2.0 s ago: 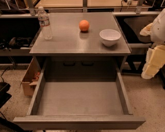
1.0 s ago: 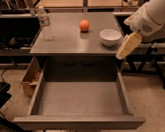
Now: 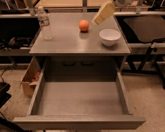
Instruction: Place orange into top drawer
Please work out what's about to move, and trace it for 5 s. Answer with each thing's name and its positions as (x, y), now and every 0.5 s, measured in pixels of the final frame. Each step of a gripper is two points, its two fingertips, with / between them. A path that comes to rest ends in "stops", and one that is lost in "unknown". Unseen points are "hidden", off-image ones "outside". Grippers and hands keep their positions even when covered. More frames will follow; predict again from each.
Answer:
orange: (84, 26) (84, 26) (84, 26) (84, 26) (84, 26) (83, 26) (81, 26) (81, 26) (80, 25) (83, 20) (91, 14)
robot gripper with yellow fingers: (94, 24)/(105, 0) (90, 25)/(102, 3) (81, 31)/(92, 12) (76, 34)/(86, 17) (75, 34)/(85, 19) (75, 34)/(83, 20) (77, 31)/(81, 23) (76, 31)/(81, 23) (75, 30)/(80, 21) (78, 26)/(83, 17) (85, 21)/(90, 10)

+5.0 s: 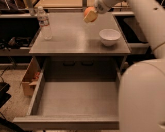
orange: (91, 14) (103, 18) (106, 38) (100, 47) (93, 56) (84, 67) (70, 82) (63, 89) (58, 96) (56, 100) (56, 100)
robot gripper with yellow fingers: (85, 21)/(90, 10) (96, 25)/(101, 13) (100, 45)/(105, 33) (94, 54)/(99, 42) (87, 63)/(92, 51) (79, 74)/(83, 62) (66, 89)/(70, 78) (58, 96)/(62, 85) (54, 103)/(58, 91) (52, 107)/(56, 95) (52, 107)/(56, 95)

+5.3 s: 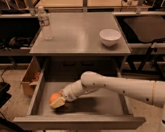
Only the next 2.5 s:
orange: (56, 100) (55, 102) (54, 105) (54, 106) (53, 105) (54, 103)
robot gripper with yellow fingers: (52, 106)/(56, 95) (51, 108)/(58, 93) (51, 110)/(59, 92) (53, 111)/(62, 89) (58, 109)/(66, 84) (67, 103)/(74, 75)

